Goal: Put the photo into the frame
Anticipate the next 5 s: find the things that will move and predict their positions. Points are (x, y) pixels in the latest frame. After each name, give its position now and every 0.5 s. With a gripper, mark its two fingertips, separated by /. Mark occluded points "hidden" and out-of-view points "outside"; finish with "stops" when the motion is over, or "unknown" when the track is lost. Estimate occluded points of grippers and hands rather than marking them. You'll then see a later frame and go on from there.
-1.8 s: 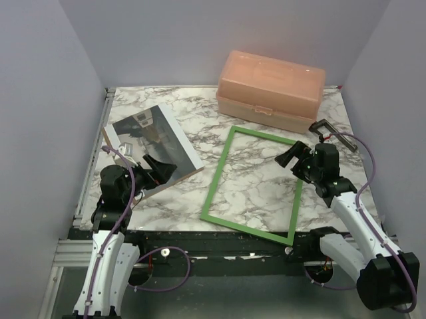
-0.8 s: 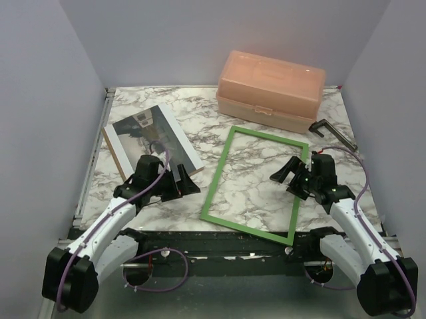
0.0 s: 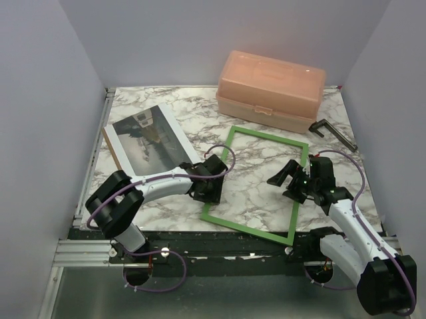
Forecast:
green wooden picture frame: (258, 182) (256, 178) (254, 180) (254, 181) (254, 181) (254, 181) (254, 181) (251, 177) (246, 172) (244, 171) (243, 170)
robot's left gripper: (206, 201)/(217, 202) (208, 203)/(212, 203) (206, 208)/(212, 208) (203, 207)/(226, 207) (199, 205)/(218, 201) (190, 194)/(206, 192) (187, 194)/(204, 193) (184, 197)/(201, 195) (186, 201)/(204, 198) (201, 201)/(213, 200) (208, 198)/(209, 198)
robot's right gripper: (269, 180)/(284, 192) (268, 181)/(283, 193) (268, 179)/(283, 191) (266, 181)/(280, 193) (257, 178)/(271, 189) (221, 182)/(238, 189) (207, 187)/(219, 189) (209, 187)/(212, 188) (205, 181)/(208, 181) (202, 175)/(204, 176) (202, 173)/(204, 174)

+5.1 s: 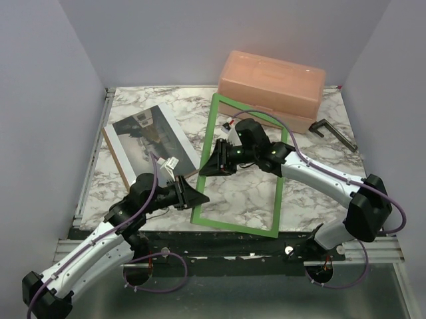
green wooden picture frame: (242, 170) (222, 165) (200, 166) (192, 161) (205, 161) (218, 160) (226, 163) (231, 167) (233, 170) stops
robot's left gripper: (206, 198)/(208, 197) (191, 186)/(195, 185) (173, 179)/(178, 179) (171, 168)/(176, 168) (197, 172)/(203, 173) (209, 175)/(220, 178) (221, 184)/(246, 191) (223, 186)/(248, 195) (200, 196)/(225, 196) (177, 214)/(197, 210) (187, 212)/(198, 209)
robot's right gripper: (201, 172)/(205, 174) (205, 160)/(220, 164) (210, 160)/(226, 164) (211, 159)/(228, 164) (220, 151)/(236, 156) (221, 146)/(239, 152) (219, 148)/(237, 155) (227, 155)/(245, 159) (243, 163)/(256, 164) (256, 169)/(266, 169) (262, 169)/(272, 169)

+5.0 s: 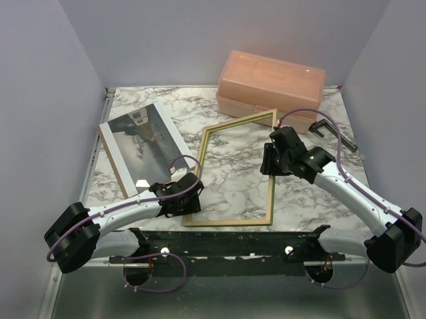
green wooden picture frame: (234, 171) (240, 166) (242, 167) (245, 169) (248, 173) (251, 177) (255, 179) (258, 182) stops
robot's left gripper: (186, 212)/(198, 209) (199, 209)/(201, 208) (201, 209)/(203, 209) (201, 209)/(204, 209) (206, 210)/(209, 210) (208, 212)/(211, 212) (213, 216)/(216, 215) (214, 219)/(220, 219) (213, 212)/(234, 211) (186, 194)/(204, 187) (157, 188)/(176, 178)
robot's right gripper: (262, 169)/(272, 169) (260, 168)/(281, 169) (264, 169)/(288, 171) (272, 162)/(297, 166) (269, 154)/(294, 159) (265, 157)/(289, 162) (262, 160)/(285, 165) (261, 163)/(284, 167) (254, 168)/(276, 171) (233, 170)/(252, 174) (208, 158)/(226, 161)

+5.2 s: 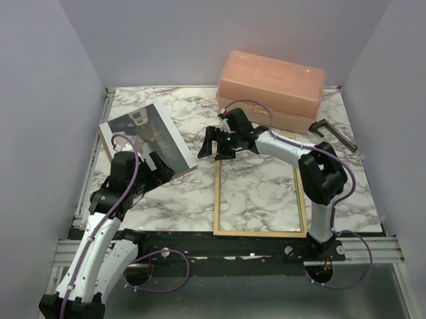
clear plastic sheet: (146, 146) (146, 146) (146, 146) (146, 146) (153, 149) (154, 150) stops
robot's left gripper: (154, 180)/(173, 171) (156, 172)/(173, 170) (158, 174)/(174, 172) (158, 174)/(175, 172) (160, 179)/(177, 176) (162, 183)/(178, 179) (162, 185)/(179, 181) stops
robot's right gripper: (199, 157)/(214, 159) (192, 162)/(204, 162) (190, 161)/(198, 161) (193, 163)/(193, 163) (201, 169)/(201, 169) (202, 173)/(207, 174) (192, 169)/(198, 170) (193, 171)/(199, 172) (193, 171)/(199, 172) (191, 171)/(196, 172) (191, 172)/(191, 172)

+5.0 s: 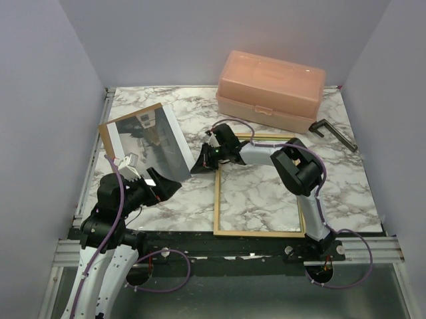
clear plastic sheet: (155, 151) (164, 154) (180, 166) (184, 170) (184, 170) (186, 173) (196, 181) (206, 188) (206, 188) stops
robot's left gripper: (164, 188)/(180, 183) (164, 188)/(180, 183) (165, 189)/(181, 184) (166, 191)/(181, 186) (167, 193)/(182, 188) (168, 195)/(182, 190) stops
robot's right gripper: (192, 173)/(192, 173) (203, 172)/(203, 172) (223, 185)/(223, 185) (230, 190)/(243, 193) (222, 186)/(231, 190) (220, 186)/(221, 187) (231, 191)/(231, 191) (243, 200)/(255, 203) (242, 181)/(251, 186) (233, 172)/(238, 176) (228, 176)/(229, 177)

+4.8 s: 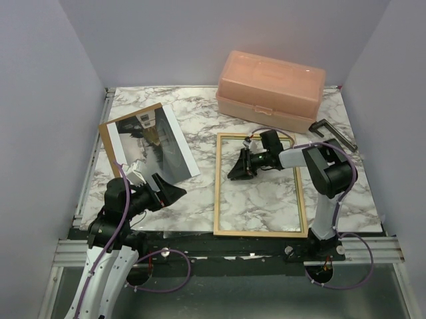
green wooden picture frame: (260, 183) (260, 183) (260, 183) (260, 183) (260, 183) (260, 183) (253, 183) (242, 183) (236, 182) stops
clear plastic sheet: (206, 188) (209, 180) (223, 156) (247, 134) (268, 127) (282, 123) (272, 132) (262, 140) (256, 146) (249, 151) (246, 152)
robot's left gripper: (171, 195)/(185, 190) (171, 195)/(185, 190) (173, 197)/(187, 191) (181, 207)/(200, 201) (200, 206)/(219, 205) (214, 211)/(221, 212) (212, 210)/(214, 210) (198, 212)/(201, 212) (192, 210)/(195, 210) (189, 208)/(196, 208) (194, 203)/(197, 203)
robot's right gripper: (229, 176)/(231, 178) (229, 171)/(229, 171) (241, 141)/(241, 141) (263, 127)/(263, 127) (289, 119)/(290, 119) (297, 124)/(297, 124) (287, 132)/(288, 132) (277, 140)/(277, 140) (270, 145)/(270, 145) (266, 149)/(266, 149) (264, 150)/(264, 150)

